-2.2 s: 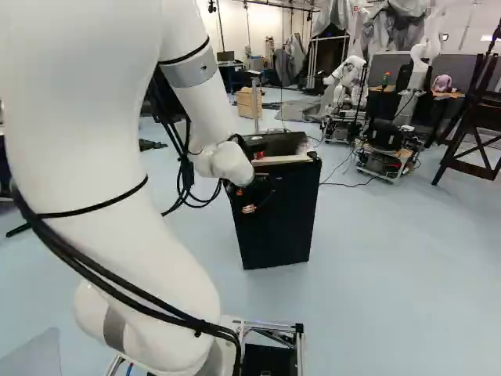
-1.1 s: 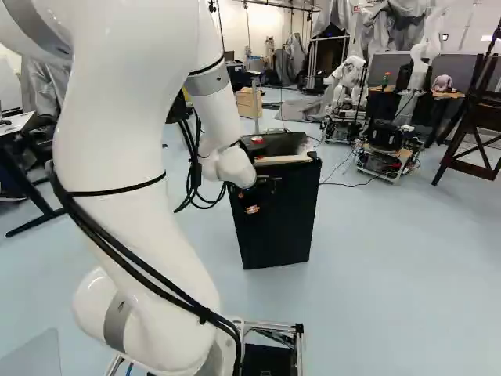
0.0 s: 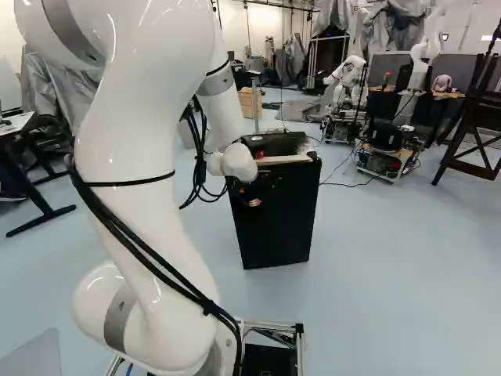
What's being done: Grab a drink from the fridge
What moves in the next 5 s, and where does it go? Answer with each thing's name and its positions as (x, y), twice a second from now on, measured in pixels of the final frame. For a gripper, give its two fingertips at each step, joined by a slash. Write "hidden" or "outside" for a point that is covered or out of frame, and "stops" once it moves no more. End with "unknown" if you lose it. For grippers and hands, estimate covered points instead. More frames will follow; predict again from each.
robot gripper: (250, 174)/(276, 175) (250, 172)/(276, 174) (251, 171)/(277, 173) (251, 170)/(277, 172) (251, 170)/(277, 172) (248, 173)/(275, 175) (244, 171)/(271, 176) (241, 163)/(269, 167) (237, 153)/(266, 157) (240, 147)/(268, 151) (243, 145)/(269, 149)

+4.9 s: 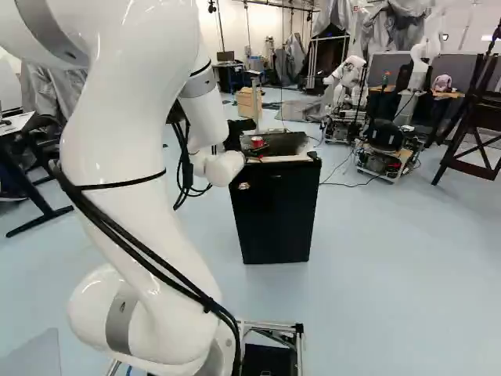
red soda can: (257, 147) (257, 147) (257, 147) (257, 147) (258, 146) (256, 145) (254, 139) (254, 136) (253, 136) (248, 141) (241, 150)
robot gripper: (243, 143)/(269, 146) (244, 151)/(270, 155) (245, 152)/(271, 156) (248, 150)/(274, 154) (250, 149)/(268, 151) (249, 147)/(265, 150) (247, 140)/(263, 143) (247, 138)/(263, 140) (246, 138)/(261, 140) (240, 143)/(256, 145) (234, 151)/(250, 154)

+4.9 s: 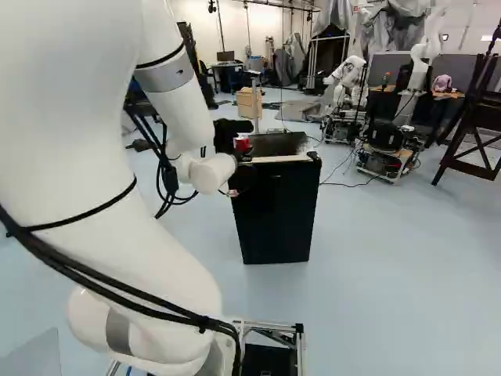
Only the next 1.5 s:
red soda can: (242, 147) (235, 161) (232, 171) (230, 176)
robot gripper: (235, 149)/(251, 151) (228, 162)/(245, 164) (224, 172)/(242, 174) (222, 176)/(240, 179)

